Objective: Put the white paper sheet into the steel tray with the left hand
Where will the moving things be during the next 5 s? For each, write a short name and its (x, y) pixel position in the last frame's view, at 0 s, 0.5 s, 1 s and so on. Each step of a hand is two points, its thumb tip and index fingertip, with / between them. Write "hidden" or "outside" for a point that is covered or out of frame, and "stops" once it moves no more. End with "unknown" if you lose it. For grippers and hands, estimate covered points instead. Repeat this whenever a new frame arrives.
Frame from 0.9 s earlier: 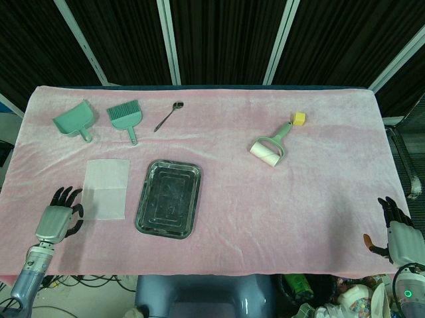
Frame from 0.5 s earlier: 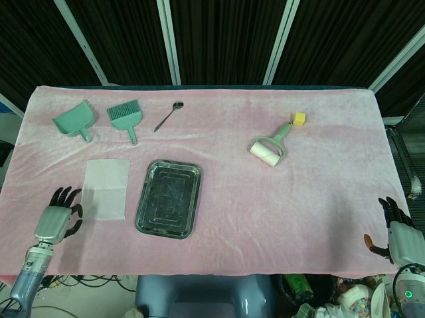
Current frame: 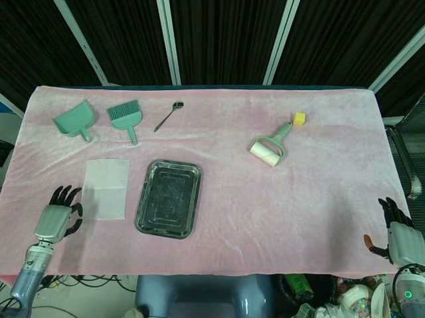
white paper sheet: (106, 189) (106, 189) (105, 188) (108, 179) (119, 162) (143, 151) (169, 154) (157, 175) (150, 183) (164, 194) (170, 196)
left robot hand: (81, 219)/(80, 215) (82, 219)/(82, 217) (79, 215)/(79, 213) (85, 192)/(84, 189) (104, 153)/(103, 150) (132, 129)/(131, 126) (151, 140)/(151, 137) (128, 186)/(127, 184) (123, 208)/(123, 205) (135, 216)/(136, 213) (141, 221)/(143, 215)

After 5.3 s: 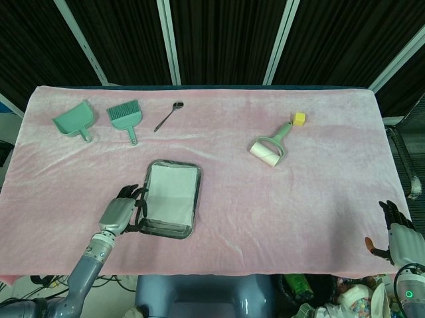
left robot hand: (143, 224)/(145, 216) (141, 220)/(142, 215) (141, 218)/(141, 214) (141, 220)/(143, 210) (140, 223)/(145, 205) (153, 205)/(159, 189) (165, 201)/(173, 186) (170, 204)/(178, 190) (170, 206)/(179, 191) (170, 206)/(179, 192) (168, 200)/(177, 184)

